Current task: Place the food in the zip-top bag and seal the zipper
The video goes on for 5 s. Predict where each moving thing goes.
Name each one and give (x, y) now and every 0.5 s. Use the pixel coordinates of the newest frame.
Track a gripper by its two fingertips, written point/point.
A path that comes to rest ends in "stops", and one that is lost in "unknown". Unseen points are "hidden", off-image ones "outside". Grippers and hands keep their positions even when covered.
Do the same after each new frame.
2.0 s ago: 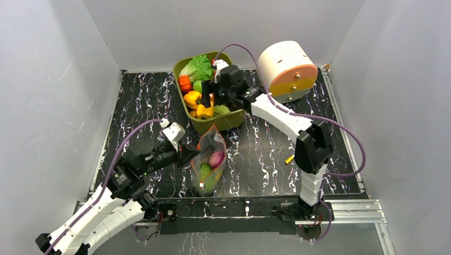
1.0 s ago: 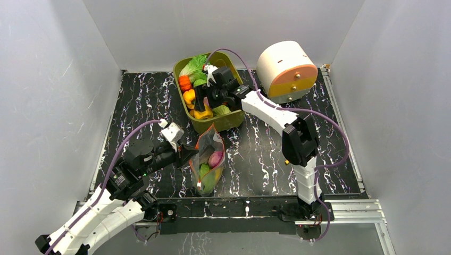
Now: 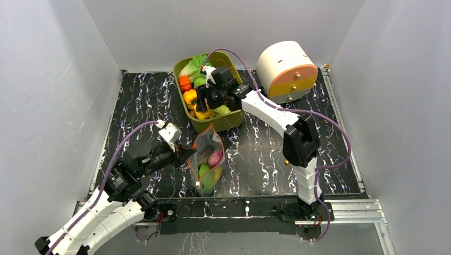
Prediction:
yellow bell pepper: (204, 111) (203, 111) (203, 111) (203, 111) (203, 111) (203, 111) (203, 111) (207, 109) (217, 105) (229, 106) (224, 126)
green leafy vegetable: (206, 175) (206, 175) (204, 175) (201, 175) (199, 175) (198, 176) (197, 176) (197, 176) (197, 175) (197, 174) (205, 169)
robot's left gripper: (196, 149)/(196, 149) (196, 148)/(196, 148) (196, 147)/(196, 147) (190, 148)/(190, 148) (188, 148)/(188, 148) (188, 148)/(188, 148) (188, 148)/(188, 148) (188, 148)/(188, 148) (194, 145)/(194, 145) (202, 139)/(202, 139) (206, 137)/(206, 137)
robot's right gripper: (198, 109)/(206, 105) (208, 98)/(214, 96) (215, 93)/(226, 88) (202, 108)/(217, 102) (195, 111)/(210, 105) (194, 112)/(209, 106) (194, 114)/(206, 109) (200, 106)/(213, 102) (211, 99)/(225, 93) (221, 117)/(232, 110) (218, 131)/(227, 125)

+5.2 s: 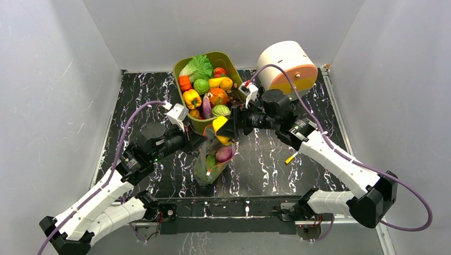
clear zip-top bag with orange zipper: (214, 156) (211, 158) (209, 158) (209, 158) (208, 158) (206, 159) stops
yellow bell pepper: (223, 130) (215, 136) (217, 146) (218, 154) (216, 158) (214, 160) (213, 161) (211, 161) (210, 162) (207, 166) (207, 166)
purple onion: (223, 154) (218, 156) (215, 157) hidden hidden hidden hidden (214, 157) stops
green leafy vegetable: (209, 166) (200, 170) (198, 171) stops
robot's left gripper: (206, 137)/(206, 137) (206, 137)/(206, 137) (206, 137)/(206, 137) (205, 138)/(205, 138) (202, 142)/(202, 142) (198, 149)/(198, 149) stops
robot's right gripper: (217, 132)/(227, 126) (210, 139)/(219, 132) (209, 143)/(221, 136) (207, 144)/(222, 135) (203, 114)/(222, 105) (211, 100)/(223, 95) (202, 95)/(211, 91) (183, 92)/(198, 89) (185, 95)/(197, 95) stops

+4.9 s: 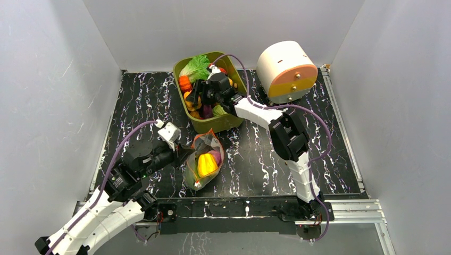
orange-yellow bell pepper: (193, 101) (200, 101) (211, 100) (223, 106) (226, 122) (221, 134) (218, 143) (220, 148) (222, 152) stops
robot's left gripper: (194, 149)/(194, 149) (195, 148)/(195, 148) (196, 148)/(196, 148) (200, 147)/(200, 147) (202, 145)/(202, 145) (204, 142)/(204, 142) stops
robot's right gripper: (187, 99)/(196, 99) (193, 99)/(203, 99) (207, 96)/(217, 94) (221, 109)/(231, 104) (224, 125)/(232, 119) (217, 139)/(225, 135) (213, 145)/(223, 141) (214, 142)/(227, 136) (230, 137)/(235, 135) (228, 144)/(233, 142) (227, 140)/(227, 140)

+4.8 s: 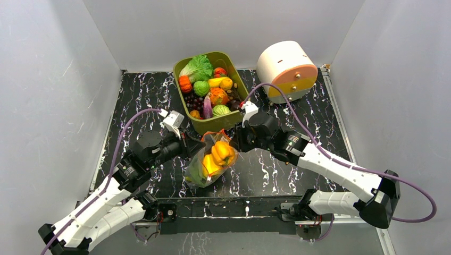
orange-yellow bell pepper: (223, 154) (218, 149) (213, 144) (217, 151) stops
robot's left gripper: (205, 143)/(205, 143) (204, 141)/(204, 141) (201, 141)/(201, 141) (202, 145)/(202, 145) (204, 150)/(204, 150) (203, 151)/(203, 151) (202, 152)/(202, 152) (201, 152)/(201, 152) stops
robot's right gripper: (230, 143)/(231, 142) (223, 133)/(223, 133) (224, 131)/(224, 131) (219, 128)/(226, 125) (215, 107)/(225, 102) (203, 93)/(217, 88) (194, 93)/(211, 90) (193, 88)/(209, 86) (193, 85)/(208, 84) (194, 86)/(205, 85) (200, 84)/(211, 82)

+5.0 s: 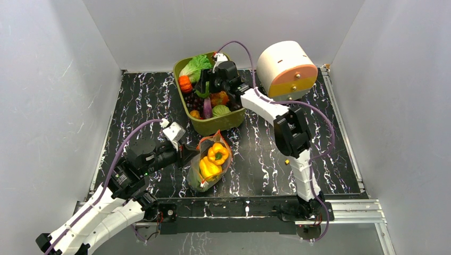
clear zip-top bag with orange zipper: (210, 162) (210, 162) (209, 163) (211, 162) (218, 158) (218, 158) (217, 160) stops
orange-yellow bell pepper: (218, 154) (218, 154) (219, 156) (223, 159) (231, 158) (231, 159) (230, 157) (229, 154) stops
bumpy round green fruit: (203, 89) (218, 92) (233, 105) (240, 122) (239, 135) (227, 152) (222, 156) (217, 161) stops
green leafy vegetable: (199, 179) (198, 178) (196, 177) (196, 173) (202, 167) (202, 167) (202, 170) stops
robot's left gripper: (199, 150)/(199, 150) (199, 150)/(199, 150) (197, 147)/(197, 147) (207, 141)/(207, 141) (215, 139)/(215, 139) (215, 139)/(215, 139) (214, 141)/(214, 141) stops
robot's right gripper: (196, 86)/(208, 84) (212, 88)/(224, 86) (230, 102)/(242, 97) (235, 129)/(242, 119) (233, 135)/(240, 125) (218, 155)/(226, 144) (215, 150)/(225, 140) (210, 150)/(223, 137) (217, 156)/(226, 138) (225, 174)/(223, 165) (220, 179)/(218, 171)

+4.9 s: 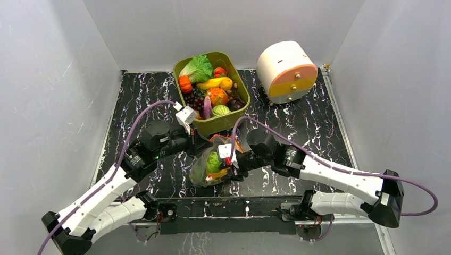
clear zip-top bag with orange zipper: (214, 161) (214, 158) (213, 155) (219, 152) (225, 151) (230, 157) (233, 161) (233, 164) (234, 166) (235, 169) (234, 171)
yellow bell pepper: (217, 168) (216, 164) (215, 161) (221, 160) (226, 160) (227, 165) (228, 169) (227, 172) stops
orange-yellow bell pepper: (230, 154) (227, 149) (223, 145) (230, 148) (238, 152) (244, 157) (249, 161) (249, 164) (249, 167) (247, 172) (248, 171)
bumpy round green fruit: (216, 161) (210, 161) (204, 161) (214, 151) (224, 143) (228, 146) (232, 149) (233, 151) (234, 153) (231, 156) (231, 158)
purple onion: hidden hidden hidden hidden (239, 165) (241, 174) (242, 181) (243, 183) (242, 185) stops
green leafy vegetable: (201, 172) (204, 173) (206, 173) (209, 168) (212, 164) (213, 166) (214, 167) (214, 170) stops
robot's left gripper: (212, 143)/(212, 143) (213, 141)/(216, 143) (201, 132)/(210, 142) (187, 138)/(197, 149) (206, 139)/(212, 150) (209, 147)/(215, 155) (214, 149)/(216, 152) (214, 154)/(214, 154) (215, 156)/(215, 156) stops
robot's right gripper: (219, 178)/(218, 171) (216, 170)/(216, 170) (214, 159)/(214, 159) (214, 148)/(214, 148) (232, 139)/(232, 139) (226, 144)/(226, 144) (225, 148)/(225, 148) (224, 151)/(225, 150) (220, 154)/(225, 141) (212, 160)/(214, 148) (210, 157)/(211, 153)

